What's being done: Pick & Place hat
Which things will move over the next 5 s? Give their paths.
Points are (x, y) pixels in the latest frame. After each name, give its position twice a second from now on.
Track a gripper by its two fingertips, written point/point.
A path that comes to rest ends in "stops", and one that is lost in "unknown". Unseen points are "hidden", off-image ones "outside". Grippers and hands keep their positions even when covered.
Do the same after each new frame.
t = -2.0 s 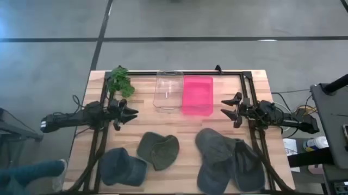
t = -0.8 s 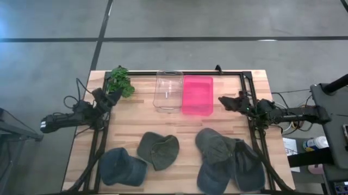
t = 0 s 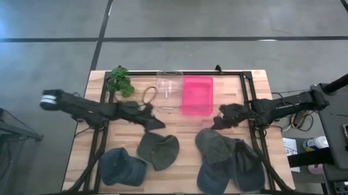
dark green baseball cap: (215, 145) (215, 145) (215, 146) (216, 146) (217, 146) (211, 130) (192, 102) (166, 89) (167, 94) (175, 103) (178, 108)
navy blue baseball cap: (215, 172) (215, 172) (215, 172) (215, 172) (214, 172) (208, 162) (201, 147) stops
robot's left gripper: (167, 126)/(168, 128) (193, 130)/(195, 133) (199, 131)/(202, 134) (204, 132)/(206, 134) (208, 138)/(209, 140) (206, 134)/(206, 135) (179, 92)/(179, 92) (152, 101)/(152, 101) (165, 107)/(165, 107) (164, 110)/(164, 110) (166, 121)/(166, 121)
robot's right gripper: (211, 131)/(217, 131) (217, 150)/(223, 149) (218, 155)/(224, 153) (219, 156)/(225, 154) (216, 152)/(223, 151) (217, 159)/(222, 156) (215, 135)/(218, 131) (215, 122)/(218, 118) (224, 111)/(227, 107) (219, 97)/(224, 97) (201, 92)/(205, 91)

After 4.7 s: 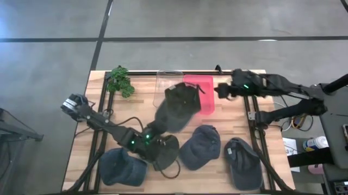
dark green baseball cap: (178, 107) (178, 109) (177, 111) (173, 105) (168, 95) (167, 85) (166, 75) (160, 62) (147, 44) (149, 44) (154, 45)
robot's left gripper: (166, 117)/(166, 118) (166, 122)/(166, 122) (167, 122)/(167, 122) (165, 117)/(165, 117) (162, 100)/(162, 100) (180, 100)/(181, 100) (168, 85)/(168, 86) (150, 87)/(150, 88) (137, 58)/(137, 58) (139, 58)/(139, 58) (143, 59)/(143, 59)
robot's right gripper: (213, 89)/(219, 89) (191, 101)/(193, 100) (176, 126)/(176, 125) (192, 106)/(192, 105) (207, 104)/(212, 103) (207, 99)/(212, 93) (216, 95)/(219, 88) (197, 105)/(200, 95) (191, 97)/(193, 86) (174, 90)/(178, 75) (164, 82)/(170, 63)

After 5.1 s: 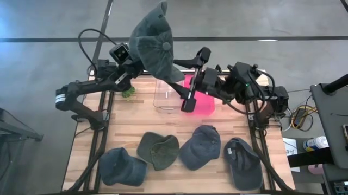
dark green baseball cap: (155, 45) (161, 43) (167, 40) (191, 28) (180, 52) (175, 65) (170, 77) (166, 85) (168, 85) (169, 87) (170, 88)
robot's left gripper: (144, 58)/(144, 59) (148, 59)/(148, 59) (157, 63)/(155, 65) (175, 72)/(172, 75) (166, 93)/(164, 95) (146, 91)/(144, 94) (148, 95)/(147, 98) (148, 91)/(147, 93) stops
robot's right gripper: (163, 80)/(169, 62) (158, 74)/(161, 65) (160, 68)/(160, 68) (186, 49)/(187, 49) (185, 71)/(185, 71) (172, 80)/(172, 80) (169, 95)/(169, 95) (165, 94)/(166, 94) (171, 97)/(172, 97) (176, 95)/(180, 95) (184, 88)/(187, 87)

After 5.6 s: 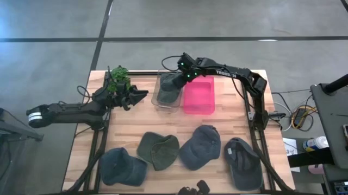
dark green baseball cap: (170, 88) (167, 91) (164, 94) (166, 95) (168, 96) (168, 96) (168, 97) (168, 98) (169, 99) (170, 93) (171, 90)
robot's right gripper: (179, 82)/(182, 80) (177, 82)/(179, 80) (172, 87)/(174, 85) (182, 87)/(183, 85) (180, 86)/(181, 84) (180, 81)/(182, 79) (177, 92)/(177, 89) (179, 94)/(180, 91) (169, 103)/(170, 100) (170, 105)/(171, 102) (170, 100)/(171, 97)

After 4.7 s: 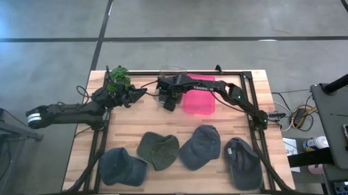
dark green baseball cap: (159, 150) (159, 150) (159, 150) (159, 150) (159, 151) (160, 148) (169, 125) (168, 112) (168, 105) (168, 107) (169, 108)
robot's left gripper: (147, 89)/(147, 91) (149, 94)/(148, 96) (148, 122)/(146, 125) (148, 127)/(148, 131) (148, 133)/(147, 137) (148, 144)/(148, 145) (154, 115)/(154, 115) (149, 104)/(149, 104) (153, 106)/(154, 106) (153, 106)/(153, 106) (157, 110)/(157, 110)
robot's right gripper: (171, 100)/(172, 97) (167, 96)/(168, 93) (179, 121)/(179, 117) (187, 140)/(187, 133) (193, 150)/(193, 140) (199, 146)/(199, 137) (191, 133)/(195, 129) (194, 103)/(197, 107) (186, 98)/(187, 103) (180, 98)/(182, 104) (179, 95)/(180, 99)

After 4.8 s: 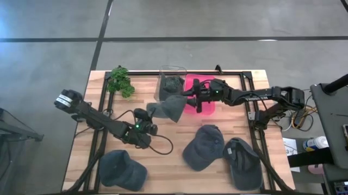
dark green baseball cap: (169, 108) (169, 108) (169, 107) (172, 97) (174, 87) (174, 84) (172, 84) stops
robot's left gripper: (155, 108)/(155, 108) (157, 109)/(157, 110) (154, 112)/(154, 113) (159, 123)/(159, 124) (158, 150)/(158, 151) (160, 149)/(160, 150) (161, 145)/(161, 146) (161, 143)/(161, 144) (161, 141)/(161, 142) (162, 136)/(162, 137) (161, 135)/(162, 136)
robot's right gripper: (179, 94)/(181, 100) (180, 99)/(180, 99) (177, 88)/(177, 88) (183, 71)/(183, 71) (177, 76)/(177, 76) (175, 81)/(175, 80) (170, 86)/(170, 86) (164, 82)/(164, 82) (168, 77)/(168, 75) (177, 81)/(179, 73) (191, 89)/(194, 83)

